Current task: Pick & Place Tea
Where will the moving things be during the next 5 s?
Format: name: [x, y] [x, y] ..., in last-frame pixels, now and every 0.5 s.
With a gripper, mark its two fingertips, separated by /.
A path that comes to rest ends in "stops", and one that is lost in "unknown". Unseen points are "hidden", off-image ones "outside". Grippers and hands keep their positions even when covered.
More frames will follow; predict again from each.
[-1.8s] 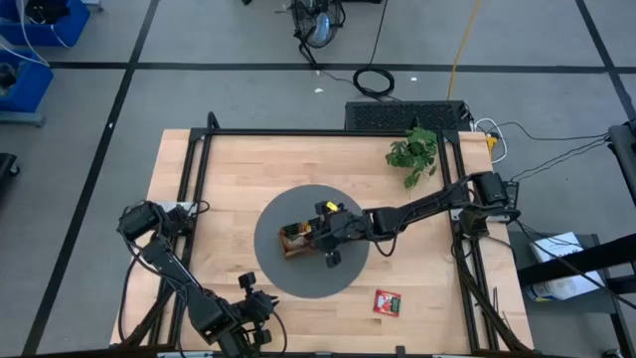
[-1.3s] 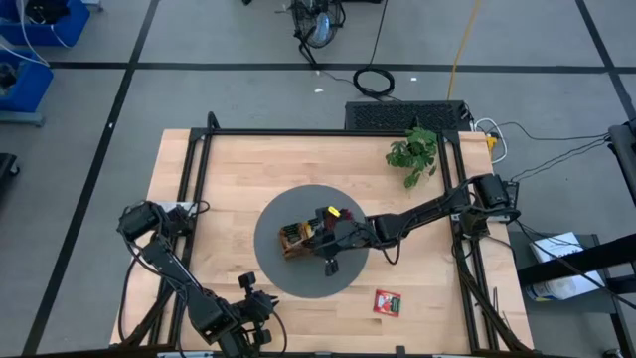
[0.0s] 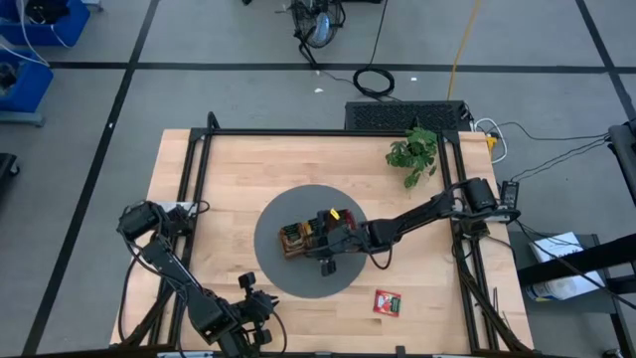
robot's left gripper: [278, 297]/[279, 301] [281, 284]/[283, 287] [280, 272]/[281, 274] [277, 268]/[279, 270] [277, 256]/[279, 258] [279, 248]/[282, 250] [278, 242]/[280, 244] [273, 249]/[275, 251] [274, 251]/[276, 253] [283, 268]/[284, 271] [294, 247]/[295, 249]
robot's right gripper: [302, 245]/[302, 238] [331, 246]/[330, 233] [373, 234]/[373, 234] [372, 227]/[372, 226] [356, 220]/[356, 219] [352, 231]/[352, 231] [352, 239]/[352, 239] [352, 240]/[352, 240] [354, 237]/[354, 237] [359, 232]/[359, 232] [361, 240]/[361, 240]

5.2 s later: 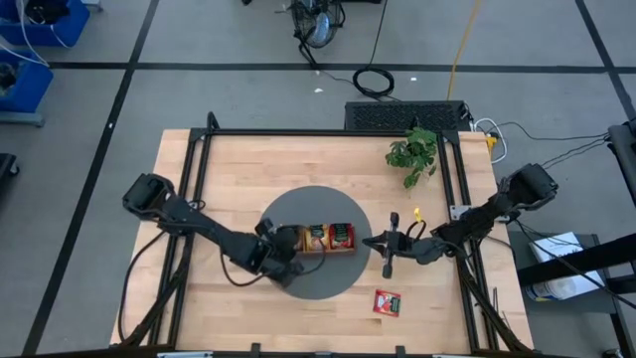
robot's left gripper: [294, 240]/[295, 242] [293, 238]/[295, 241] [313, 268]/[315, 271] [317, 309]/[317, 312] [327, 294]/[326, 298] [357, 314]/[356, 317] [360, 324]/[358, 327] [360, 319]/[358, 322] stops
robot's right gripper: [361, 240]/[361, 240] [361, 241]/[361, 241] [361, 241]/[361, 241] [362, 248]/[362, 248] [365, 262]/[365, 262] [386, 280]/[386, 280] [409, 315]/[409, 315] [405, 315]/[405, 315] [410, 296]/[410, 296] [398, 288]/[398, 288] [381, 297]/[381, 297]

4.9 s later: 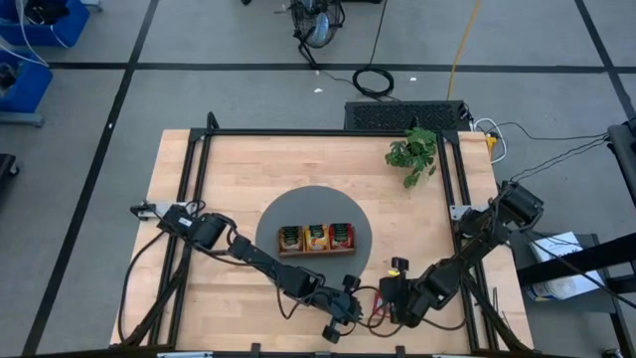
red tea bag: [387, 303] [384, 320] [386, 326] [387, 326] [385, 329] [384, 330] [384, 330] [376, 320] [369, 309] stops
robot's left gripper: [363, 316]/[362, 319] [362, 316]/[361, 319] [361, 315]/[360, 318] [361, 315]/[360, 318] [363, 315]/[362, 318] [365, 309]/[364, 312] [343, 328]/[342, 331] [347, 321]/[346, 324] [356, 322]/[354, 326] [352, 321]/[351, 324] [355, 304]/[354, 307]
robot's right gripper: [382, 293]/[382, 293] [376, 309]/[376, 309] [387, 333]/[387, 333] [399, 328]/[399, 328] [386, 305]/[386, 305] [384, 314]/[384, 314] [391, 339]/[391, 339] [391, 334]/[391, 334] [378, 311]/[378, 311] [369, 303]/[369, 303] [373, 308]/[373, 308]

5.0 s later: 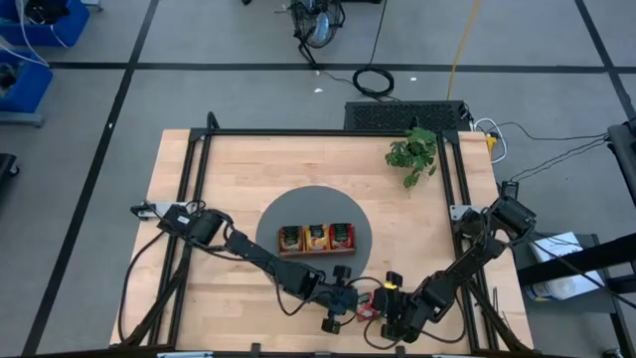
robot's left gripper: [355, 304]/[354, 307] [359, 300]/[358, 303] [355, 321]/[353, 325] [352, 301]/[351, 305] [355, 297]/[354, 300] [353, 319]/[352, 322] [357, 326]/[356, 329] [359, 316]/[359, 319] [359, 311]/[359, 314] stops
robot's right gripper: [373, 308]/[373, 308] [369, 308]/[369, 308] [368, 318]/[368, 318] [369, 324]/[369, 324] [370, 319]/[370, 319] [370, 316]/[370, 316] [379, 290]/[379, 290] [382, 290]/[382, 290] [382, 305]/[383, 302] [391, 297]/[392, 293] [389, 304]/[390, 299]

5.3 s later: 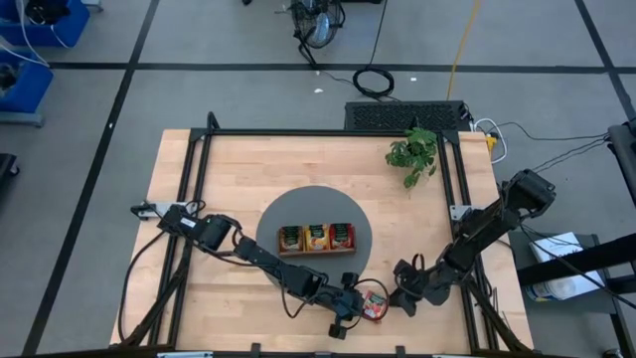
red tea bag: [374, 306] [374, 306] [376, 300] [376, 298] [377, 297] [375, 304] hidden [356, 244] [352, 240] [348, 239] [344, 238]
robot's left gripper: [358, 311]/[357, 314] [358, 310]/[358, 314] [361, 305]/[360, 308] [364, 302]/[363, 305] [365, 300]/[364, 304] [343, 315]/[342, 319] [317, 311]/[317, 315] [309, 314]/[308, 318] [301, 316]/[301, 320] [302, 313]/[302, 316] [304, 310]/[304, 314]
robot's right gripper: [389, 304]/[391, 299] [388, 304]/[390, 299] [385, 300]/[387, 295] [382, 298]/[384, 292] [382, 293]/[382, 292] [382, 297]/[382, 297] [366, 281]/[366, 281] [350, 242]/[350, 242] [347, 240]/[347, 240] [345, 241]/[345, 241] [343, 250]/[343, 242]

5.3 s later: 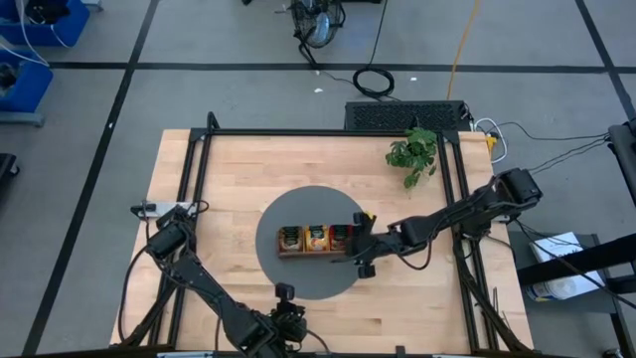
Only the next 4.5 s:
robot's left gripper: [305, 307]/[305, 310] [308, 302]/[308, 305] [310, 299]/[309, 302] [285, 263]/[286, 266] [288, 256]/[288, 256] [265, 220]/[265, 220] [253, 222]/[253, 222] [234, 199]/[234, 199] [246, 215]/[246, 215] [250, 225]/[250, 225]
robot's right gripper: [342, 251]/[342, 238] [343, 247]/[343, 234] [347, 257]/[347, 253] [376, 253]/[376, 253] [397, 243]/[397, 243] [396, 230]/[396, 230] [398, 232]/[398, 232] [398, 227]/[398, 227] stops

